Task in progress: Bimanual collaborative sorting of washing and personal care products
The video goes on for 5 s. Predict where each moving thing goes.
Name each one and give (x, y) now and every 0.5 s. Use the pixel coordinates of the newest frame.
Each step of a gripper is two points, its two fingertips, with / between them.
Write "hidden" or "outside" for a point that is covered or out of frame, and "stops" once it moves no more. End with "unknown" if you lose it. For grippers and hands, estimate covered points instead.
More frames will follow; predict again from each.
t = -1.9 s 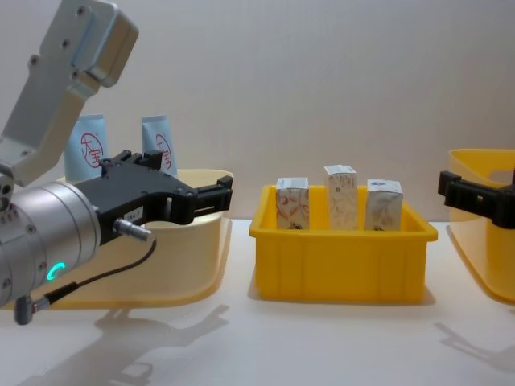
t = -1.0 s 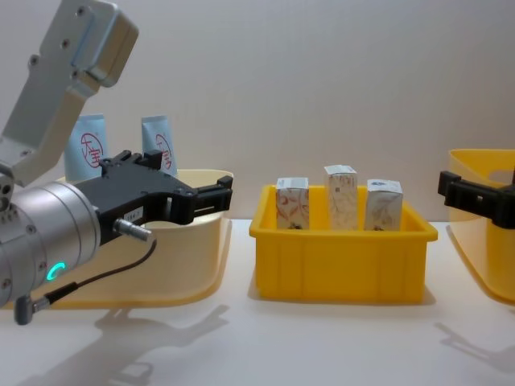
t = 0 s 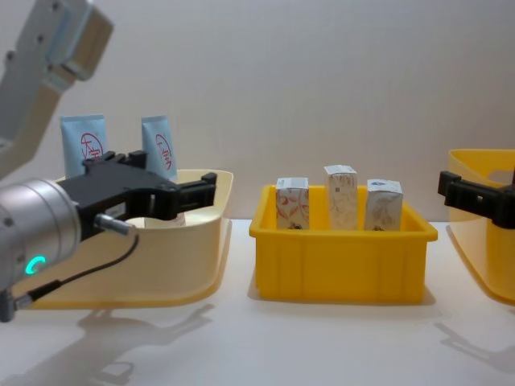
blue and white lotion tube: (163, 191) (163, 191) (163, 191) (163, 191) (164, 191) (170, 191) (178, 191) (177, 172) (188, 130) (223, 97) (267, 88)
left gripper: (140, 159)/(211, 188) (106, 167)/(177, 183) (111, 176)/(178, 184) (127, 178)/(190, 182) (140, 178)/(199, 180) (157, 177)/(201, 178) (173, 175)/(195, 175) (173, 154)/(194, 153) (186, 111)/(206, 109) (221, 75)/(241, 71) (266, 64)/(286, 60)

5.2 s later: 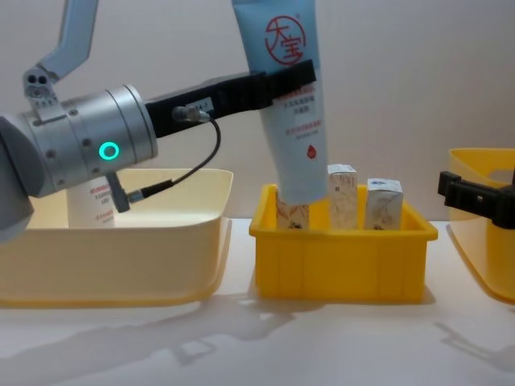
blue and white lotion tube: (290, 98) (311, 108) (318, 111) (319, 111) (319, 112) (319, 112) (316, 114) (315, 115) (318, 114) (351, 97) (392, 76)
left gripper: (290, 75)/(310, 72) (311, 84)/(332, 82) (318, 87)/(338, 84) (319, 87)/(339, 85) (320, 88)/(340, 85) (320, 87)/(341, 85) (320, 87)/(341, 84) (318, 87)/(344, 84) (309, 88)/(355, 84) (304, 88)/(359, 84) (304, 88)/(359, 84)
right gripper: (445, 183)/(513, 175) (443, 183)/(513, 173) (422, 170)/(489, 158) (372, 168)/(436, 153) (321, 166)/(383, 147) (281, 168)/(339, 150) (269, 170)/(313, 155) (267, 169)/(294, 159) (271, 167)/(296, 158) (305, 152)/(332, 142) (345, 133)/(373, 125)

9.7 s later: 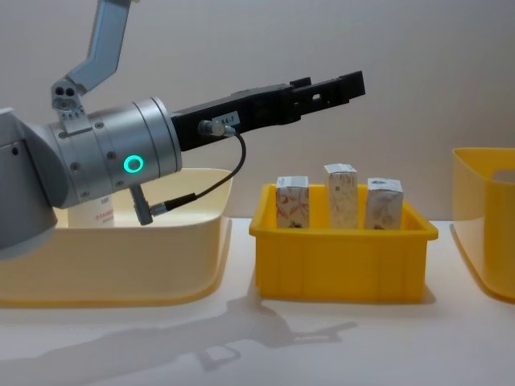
left gripper: (304, 88)/(359, 84) (299, 94)/(354, 92) (267, 123)/(325, 130) (234, 149)/(296, 165) (195, 158)/(261, 184) (165, 159)/(235, 191) (155, 158)/(227, 192) stops
right gripper: outside outside outside (447, 180)/(513, 171) (443, 185)/(513, 176) (420, 188)/(492, 178) (389, 190)/(459, 180) (363, 199)/(434, 195) (343, 204)/(412, 200) (340, 199)/(410, 197) (342, 197)/(413, 195)

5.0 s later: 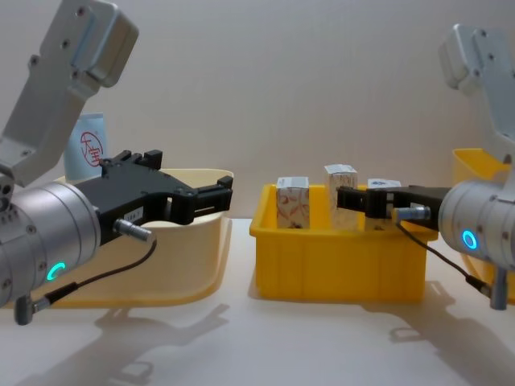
white carton with blue logo: (382, 228) (382, 228) (379, 223) (377, 208) (388, 149) (439, 74) (496, 52) hidden hidden hidden (513, 209)
right gripper: (342, 197)/(413, 195) (349, 197)/(407, 195) (356, 192)/(397, 190) (363, 178)/(391, 176) (374, 118)/(406, 117) (432, 39)/(465, 38) outside outside outside outside (507, 150)/(513, 150)

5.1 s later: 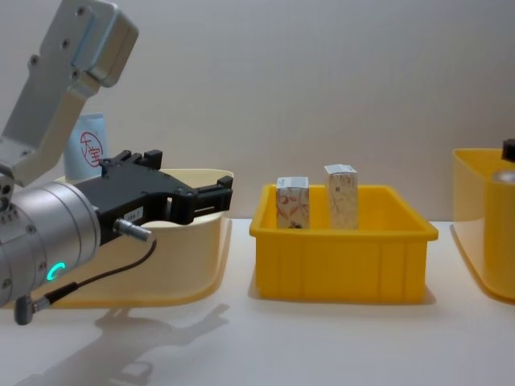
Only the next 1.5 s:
white carton with blue logo: (513, 209) (511, 225) stops
right gripper: (507, 150)/(513, 150) (492, 154)/(513, 153) (482, 129)/(513, 126) (476, 109)/(513, 105)

